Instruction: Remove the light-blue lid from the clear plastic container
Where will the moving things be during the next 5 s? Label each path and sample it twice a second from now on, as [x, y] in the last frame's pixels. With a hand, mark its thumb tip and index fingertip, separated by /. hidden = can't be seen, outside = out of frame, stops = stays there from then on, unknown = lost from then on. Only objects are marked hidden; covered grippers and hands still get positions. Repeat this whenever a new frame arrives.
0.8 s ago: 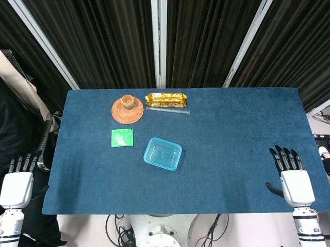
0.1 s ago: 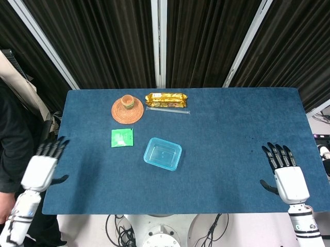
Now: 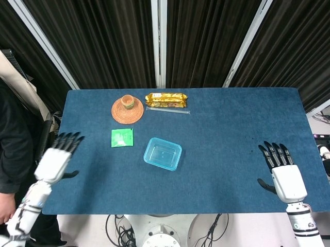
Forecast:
left robot hand: [79, 171]/[85, 136] [129, 160]/[149, 132] [138, 163]/[158, 136] [146, 165]/[166, 139] [149, 165]/[166, 138] stops
right robot hand: [258, 179]/[258, 145] [257, 178]/[257, 144] [257, 178]/[258, 144] [254, 177]/[255, 143] [231, 176]/[226, 144] [184, 172]/[173, 142] [178, 173]/[167, 144] [178, 173]/[166, 144] [177, 172]/[166, 144] [176, 171]/[165, 143] [175, 169]/[165, 140]
human hand: [13, 214]/[8, 223] [25, 219]/[19, 227] [23, 213]/[17, 220] [21, 209]/[15, 215] outside outside outside outside outside outside outside

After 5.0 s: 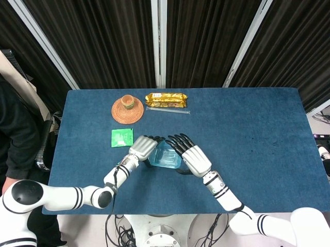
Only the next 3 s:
light-blue lid: [166, 153] [166, 152] [167, 153] [168, 152] [175, 150] [201, 145] [209, 148]
left robot hand: [150, 167]/[166, 138] [150, 167]/[166, 139] [151, 168]/[167, 140] [148, 168]/[165, 138] [139, 163]/[152, 131] [117, 151]/[120, 117] [82, 154]/[77, 120]
right robot hand: [175, 169]/[165, 140] [174, 168]/[164, 139] [177, 169]/[174, 157] [180, 167]/[178, 162] [188, 165]/[188, 160] [212, 161]/[212, 156] [216, 164]/[208, 130]
human hand: outside outside outside outside [21, 201]/[15, 207] [21, 206]/[14, 211] [21, 209]/[15, 214]

